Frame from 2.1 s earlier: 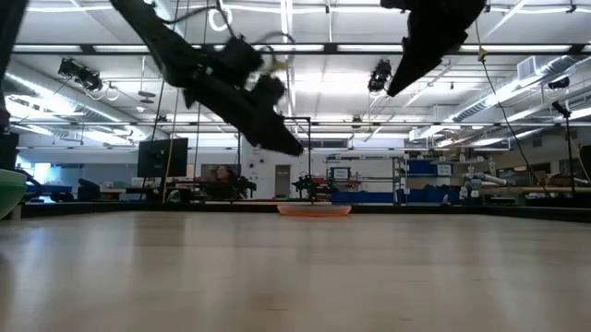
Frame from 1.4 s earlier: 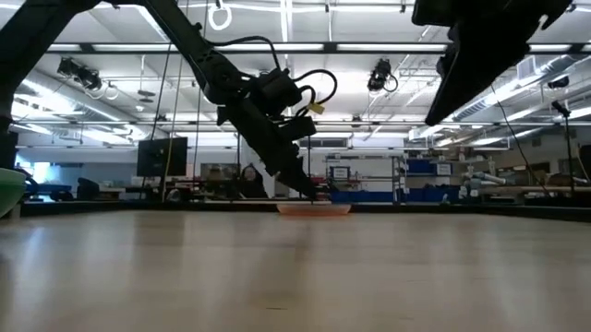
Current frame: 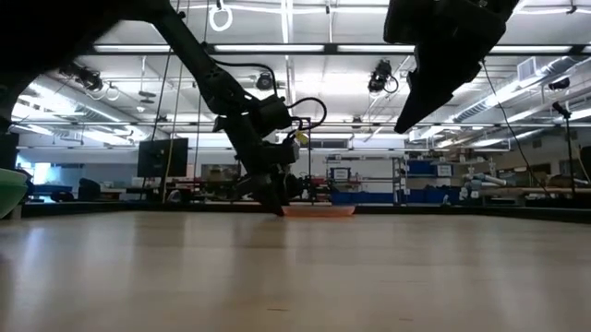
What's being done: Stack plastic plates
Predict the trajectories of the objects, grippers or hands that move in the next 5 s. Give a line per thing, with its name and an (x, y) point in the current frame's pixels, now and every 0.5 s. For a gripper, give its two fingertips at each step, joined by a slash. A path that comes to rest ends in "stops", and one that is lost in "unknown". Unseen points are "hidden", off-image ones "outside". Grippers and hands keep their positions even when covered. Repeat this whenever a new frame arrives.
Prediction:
orange plastic plate: (319, 210) (287, 211) (279, 211) (278, 211) (276, 211) (228, 143) (141, 93) hidden hidden hidden hidden
robot's left gripper: (286, 209)/(279, 216) (262, 204)/(254, 208) (275, 197)/(268, 201) (267, 211)/(261, 216) (270, 211)/(269, 212) (236, 131)/(236, 131) outside outside outside outside outside
robot's right gripper: (401, 124)/(398, 130) (400, 124)/(396, 130) (401, 119)/(399, 129) (415, 111)/(409, 123) (412, 109)/(407, 122) (411, 101)/(404, 115) (360, 72)/(360, 87) (308, 39)/(302, 70) (342, 18)/(322, 63) (369, 16)/(340, 64) (374, 22)/(344, 68)

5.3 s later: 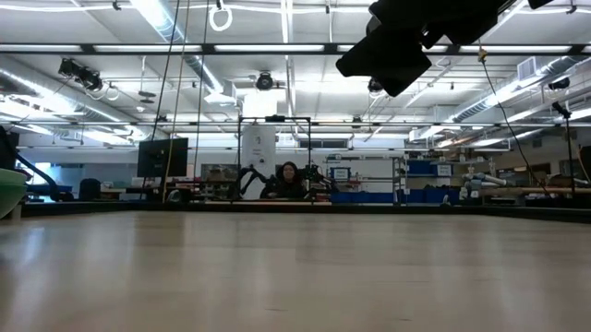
robot's left gripper: outside outside outside outside outside outside (217, 17)/(216, 16) (178, 15)/(178, 15) outside (139, 17)/(139, 17) (149, 61)/(149, 61)
robot's right gripper: (374, 22)/(344, 68) (374, 21)/(344, 68) outside/(263, 31) (256, 32)/(257, 45) (281, 41)/(282, 50) (353, 54)/(356, 64) (390, 65)/(391, 70) (390, 49)/(390, 49) (407, 37)/(407, 37) (431, 52)/(430, 52) (432, 58)/(432, 58)

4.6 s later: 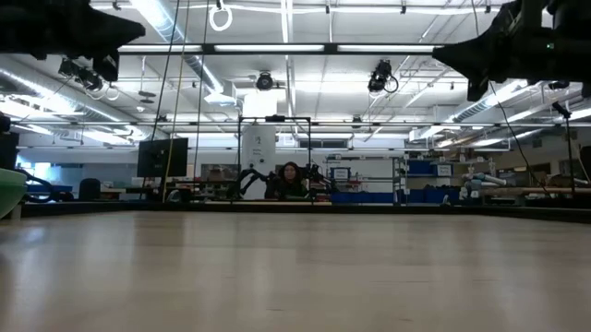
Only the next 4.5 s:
robot's left gripper: (141, 25)/(141, 25) (148, 61)/(148, 61) (141, 54)/(140, 54) (144, 72)/(144, 71) (135, 68)/(134, 68) stops
robot's right gripper: (431, 53)/(431, 54) (432, 61)/(432, 61) (440, 54)/(440, 54) (449, 96)/(449, 97) (450, 116)/(449, 117) stops

